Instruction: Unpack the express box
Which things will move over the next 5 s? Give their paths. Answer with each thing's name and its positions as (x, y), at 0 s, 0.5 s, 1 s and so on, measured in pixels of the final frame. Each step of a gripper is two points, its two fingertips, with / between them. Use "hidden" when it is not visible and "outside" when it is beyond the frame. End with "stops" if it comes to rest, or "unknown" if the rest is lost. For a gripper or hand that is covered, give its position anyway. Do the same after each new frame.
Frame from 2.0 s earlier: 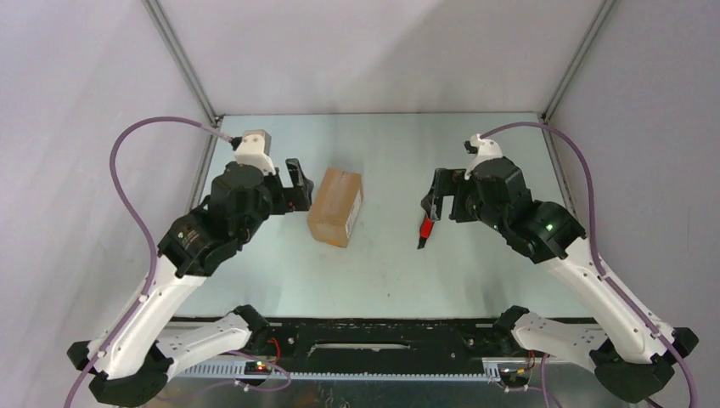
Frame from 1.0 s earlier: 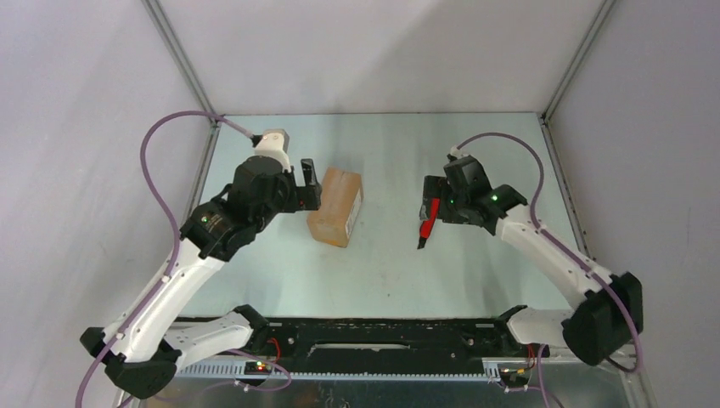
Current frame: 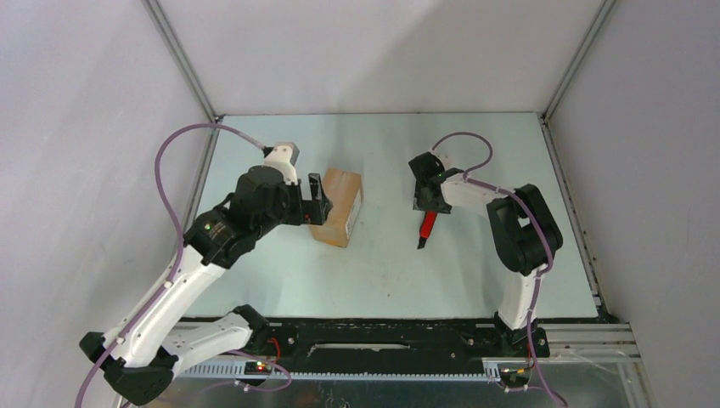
red utility knife: (429, 219) (424, 217) (399, 208) (395, 206) (397, 204) (399, 200) (388, 185) (384, 193) (384, 201) (387, 201) (397, 198)
robot's left gripper: (296, 200)/(330, 203) (320, 207)/(351, 210) (358, 216)/(385, 220) (375, 212)/(399, 218) (391, 214)/(404, 219) (391, 221)/(392, 222) (369, 202)/(371, 204) (365, 191)/(366, 193) (369, 198)/(370, 199) (345, 189)/(370, 209) (335, 178)/(360, 210)
robot's right gripper: (424, 207)/(441, 209) (424, 206)/(432, 208) (398, 191)/(408, 193) (395, 186)/(406, 190) (397, 184)/(408, 188) (392, 180)/(419, 188) (403, 183)/(429, 192) (392, 194)/(416, 203) (392, 199)/(403, 202) (397, 195)/(401, 197) (407, 193)/(411, 192)

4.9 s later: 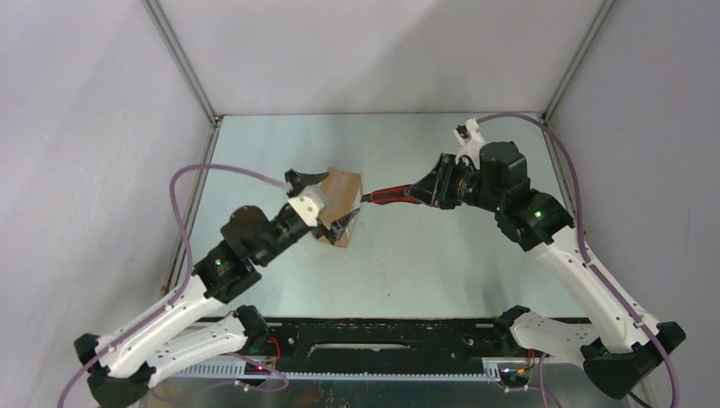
red utility knife: (398, 195) (390, 218) (394, 213) (397, 207) (401, 202) (404, 201) (396, 224) (391, 235) (390, 234) (393, 228) (398, 216)
robot's left gripper: (333, 175)/(360, 207) (365, 221)/(371, 253) (375, 239)/(374, 260) (380, 244)/(380, 244) (396, 214)/(396, 214) (370, 198)/(376, 215) (387, 181)/(392, 197) (391, 188)/(395, 203) (398, 201)/(399, 211) (406, 193)/(406, 194) (402, 179)/(402, 179)
robot's right gripper: (408, 191)/(411, 191) (403, 214)/(405, 211) (403, 229)/(405, 225) (398, 226)/(408, 211) (382, 200)/(392, 194) (383, 205)/(386, 202) (377, 246)/(378, 241) (376, 249)/(377, 244) (374, 248)/(375, 243) (374, 250)/(384, 229) (382, 233)/(392, 215)

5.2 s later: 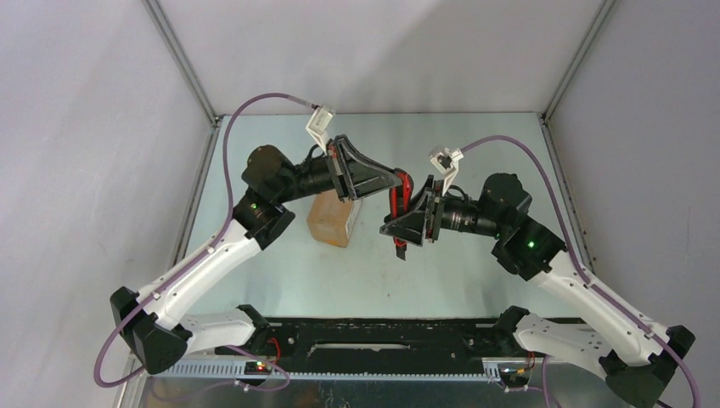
brown cardboard box: (335, 207) (335, 207) (335, 207) (335, 207) (335, 207) (342, 211) (354, 218) (357, 221) (373, 230) (382, 236) (382, 236)
red utility knife: (401, 211) (402, 211) (402, 214) (403, 208) (405, 201) (408, 198) (413, 200) (416, 199) (423, 204) (408, 197) (374, 186)
robot's left gripper: (402, 177)/(402, 178) (403, 179)/(403, 179) (408, 181)/(408, 181) (326, 149)/(349, 143) (293, 191)/(315, 177) (308, 221)/(322, 210) (304, 220)/(322, 206) (299, 196)/(317, 181) (343, 205)/(362, 195) (326, 188)/(349, 175) (343, 221)/(361, 208)
robot's right gripper: (380, 226)/(384, 218) (372, 225)/(374, 220) (372, 228)/(373, 224) (385, 196)/(389, 194) (391, 192)/(397, 192) (394, 203)/(399, 203) (402, 205)/(408, 205) (403, 200)/(409, 199) (413, 209)/(420, 207) (401, 192)/(407, 190) (364, 175)/(370, 173)

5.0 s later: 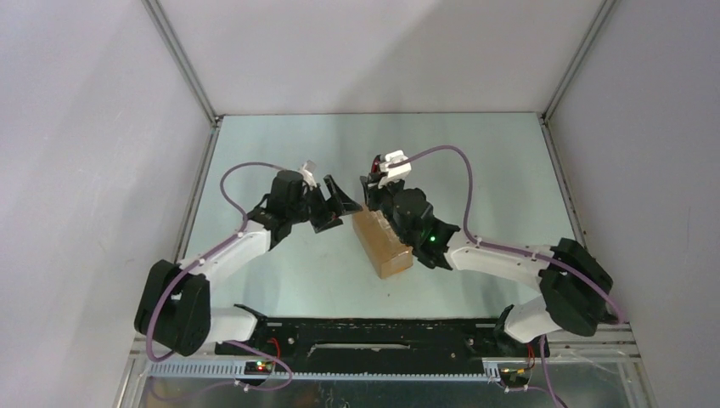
red utility knife: (374, 186) (367, 187) (369, 190) (371, 192) (374, 196) (378, 203) (383, 210) stops
robot's left gripper: (343, 221)/(361, 208) (347, 225)/(361, 211) (347, 223)/(358, 211) (348, 222)/(358, 212) (349, 221)/(358, 211) (350, 220)/(358, 211) (346, 221)/(355, 208) (335, 226)/(359, 224) (357, 249)/(380, 275) (368, 248)/(383, 280) (371, 246)/(388, 276)
robot's right gripper: (364, 175)/(370, 173) (354, 167)/(360, 165) (357, 172)/(363, 170) (360, 173)/(366, 171) (362, 174)/(369, 172) (365, 183)/(371, 181) (371, 193)/(377, 190) stops

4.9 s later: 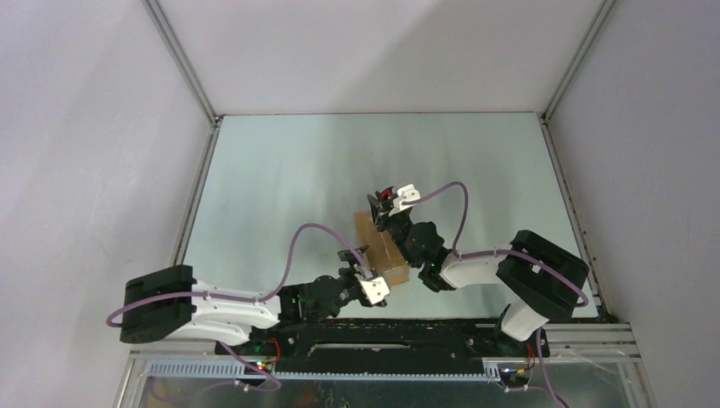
robot's left gripper: (369, 246)/(385, 276) (370, 246)/(392, 275) (370, 246)/(392, 273) (374, 244)/(396, 273) (380, 245)/(401, 275) (378, 245)/(400, 272) (376, 244)/(399, 271) (375, 243)/(398, 269) (372, 242)/(396, 268) stops
robot's right gripper: (369, 194)/(375, 192) (368, 198)/(374, 196) (369, 201)/(375, 199) (371, 204)/(377, 201) (373, 206)/(379, 204) (375, 211)/(381, 208) (375, 213)/(381, 210) (377, 213)/(382, 211) (378, 214)/(384, 212) (377, 215)/(383, 212) (383, 218)/(388, 215)

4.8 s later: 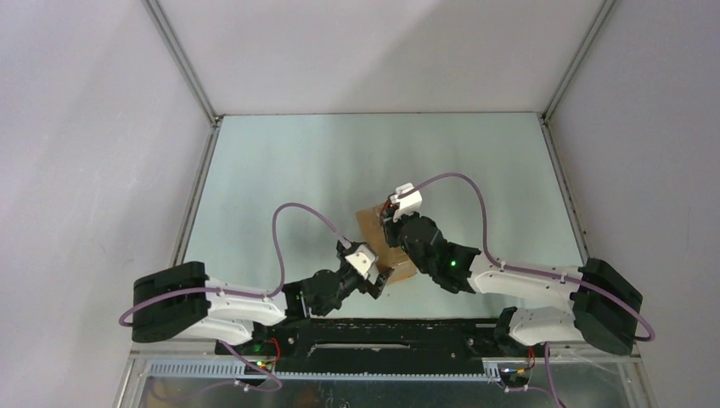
brown cardboard box: (387, 245) (384, 239) (380, 234) (377, 229) (375, 227) (370, 227) (368, 229) (368, 229) (368, 232) stops
red utility knife: (388, 219) (388, 220) (388, 222) (388, 223) (386, 223) (382, 222) (379, 222) (379, 222) (377, 224) stops
robot's left gripper: (366, 241)/(392, 265) (367, 242)/(393, 264) (353, 234)/(382, 250) (353, 236)/(383, 250) (354, 238)/(383, 250) (341, 240)/(372, 248) (320, 211)/(346, 201) (337, 219)/(359, 204) (336, 224)/(353, 209) stops
robot's right gripper: (381, 217)/(387, 215) (382, 219)/(388, 216) (380, 225)/(385, 223) (381, 225)/(387, 223) (381, 225)/(387, 222) (373, 222)/(379, 220) (371, 224)/(376, 222) (371, 224)/(376, 222) (370, 226)/(374, 223) stops

